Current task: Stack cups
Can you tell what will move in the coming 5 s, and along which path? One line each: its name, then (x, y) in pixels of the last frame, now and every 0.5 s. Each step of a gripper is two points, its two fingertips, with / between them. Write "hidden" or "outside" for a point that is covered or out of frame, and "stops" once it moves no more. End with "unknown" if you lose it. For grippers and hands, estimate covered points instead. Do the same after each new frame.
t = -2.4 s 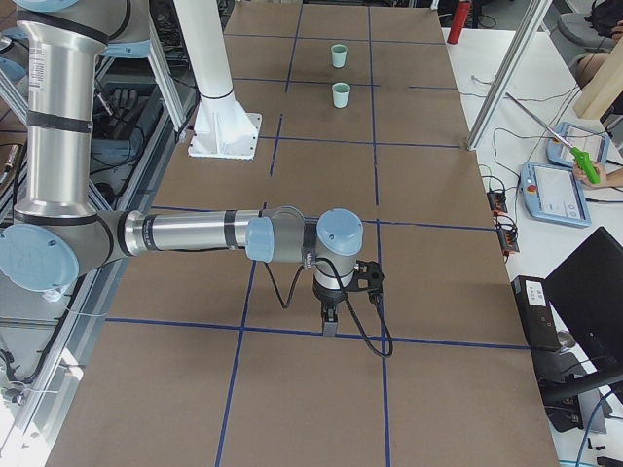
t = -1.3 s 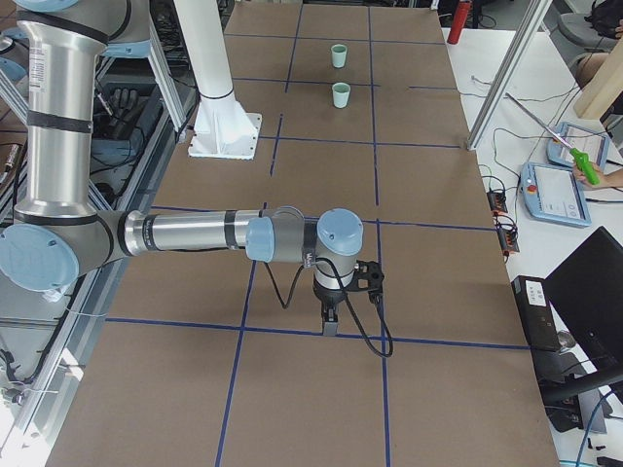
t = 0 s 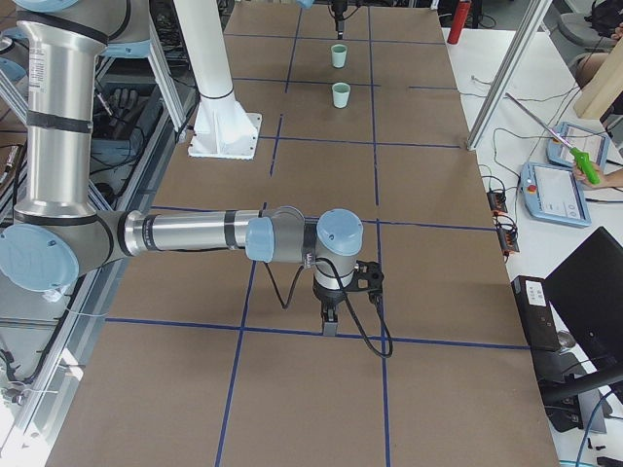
mint green cup: (339, 55) (339, 55) (339, 55) (338, 55) (339, 50) (343, 35) (351, 31) (346, 53) (344, 65) (344, 74) (344, 78)
robot's left gripper: (335, 34)/(336, 42) (335, 41)/(336, 50) (334, 48)/(335, 56) (334, 54)/(334, 58) (333, 51)/(333, 51) (339, 31)/(340, 31) (346, 29)/(346, 30) (340, 52)/(340, 52) (337, 68)/(338, 68) (337, 73)/(337, 73) (338, 76)/(338, 76)

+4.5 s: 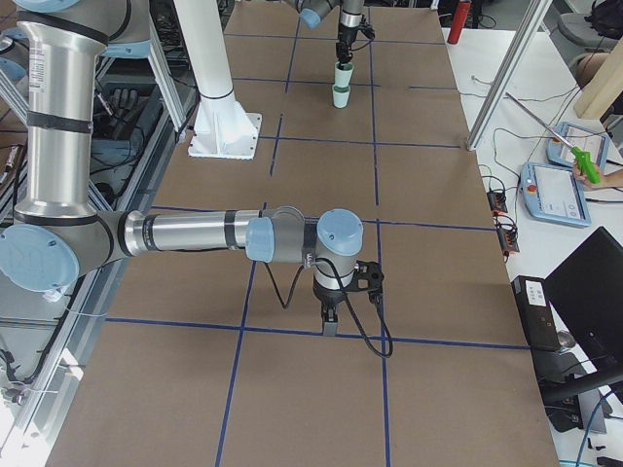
mint green cup: (344, 75) (344, 78) (342, 86) stops
robot's left gripper: (337, 73)/(337, 74) (338, 76)/(338, 77) (337, 78)/(337, 78) (336, 70)/(341, 77) (354, 46)/(360, 54) (368, 15)/(370, 23) outside/(358, 3) outside outside/(345, 0) stops

